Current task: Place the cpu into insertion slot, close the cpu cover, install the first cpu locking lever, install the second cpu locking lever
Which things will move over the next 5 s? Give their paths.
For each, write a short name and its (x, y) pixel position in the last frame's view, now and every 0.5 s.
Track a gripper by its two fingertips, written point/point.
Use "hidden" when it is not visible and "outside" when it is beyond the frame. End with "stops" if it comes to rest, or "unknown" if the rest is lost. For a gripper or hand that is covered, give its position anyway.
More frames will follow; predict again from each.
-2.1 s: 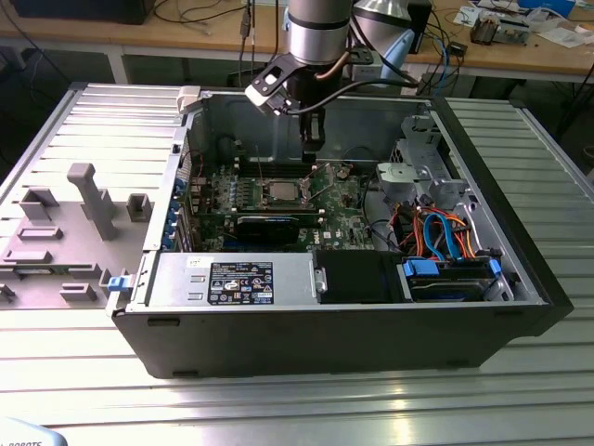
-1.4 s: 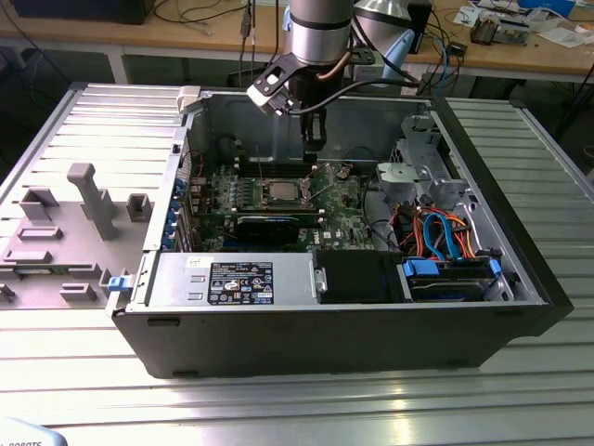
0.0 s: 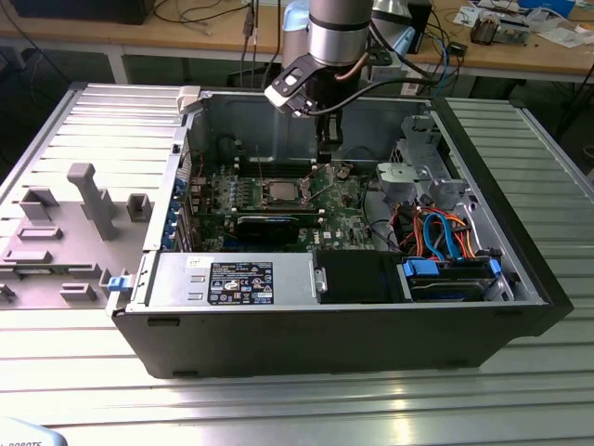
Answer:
gripper: (321, 162)/(321, 162) (326, 162)/(326, 162) (328, 162)/(328, 162) (329, 162)/(329, 162) (332, 162)/(332, 162) (338, 163)/(338, 163) (342, 166)/(342, 166) (344, 170)/(343, 170) (342, 174)/(342, 174) stops

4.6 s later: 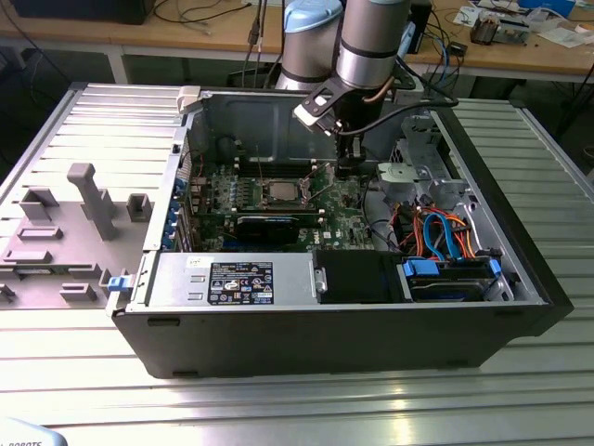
gripper: (341, 176)/(341, 175) (339, 176)/(339, 175) (336, 176)/(336, 175) (333, 175)/(333, 175) (329, 174)/(329, 174) stops

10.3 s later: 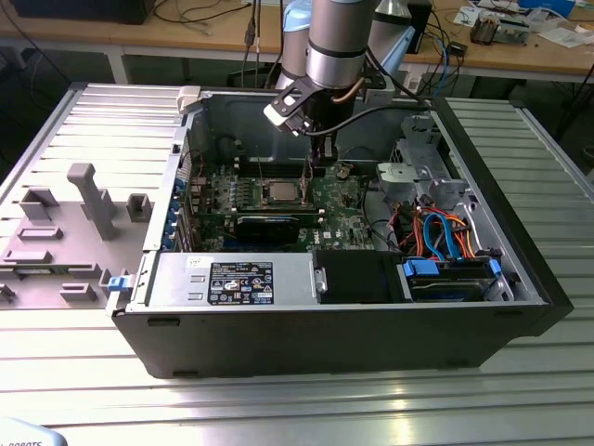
metal CPU socket cover: (306, 177) (306, 177) (301, 178) (294, 179) (291, 183) (287, 187) (284, 190) stops

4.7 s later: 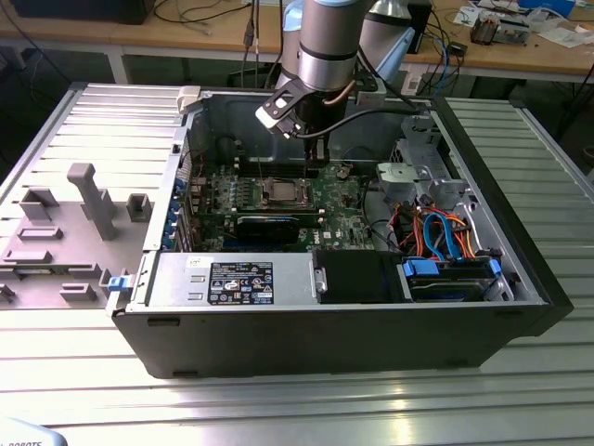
gripper: (310, 177)/(310, 177) (310, 177)/(310, 177) (310, 177)/(310, 177) (310, 177)/(310, 177) (307, 177)/(307, 177) (303, 178)/(303, 178) (301, 178)/(301, 178) (300, 179)/(300, 179) (293, 179)/(293, 179) (287, 180)/(287, 180) (279, 182)/(279, 182)

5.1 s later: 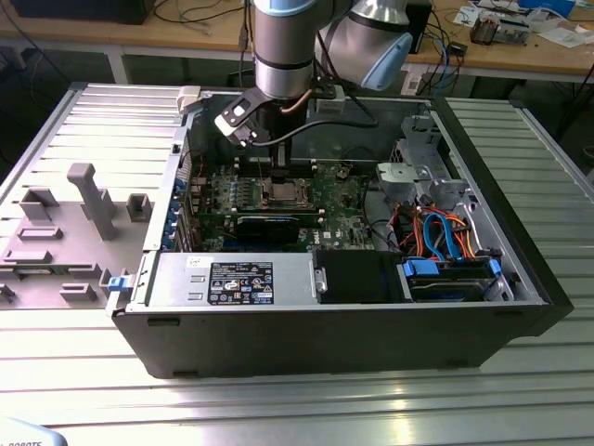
gripper: (278, 182)/(278, 182) (275, 183)/(275, 183) (274, 184)/(274, 184) (272, 186)/(272, 185) (269, 189)/(269, 189) (269, 192)/(269, 192) (269, 190)/(269, 190) (269, 189)/(269, 188) (275, 189)/(275, 188) (284, 189)/(284, 189) (284, 189)/(284, 189)

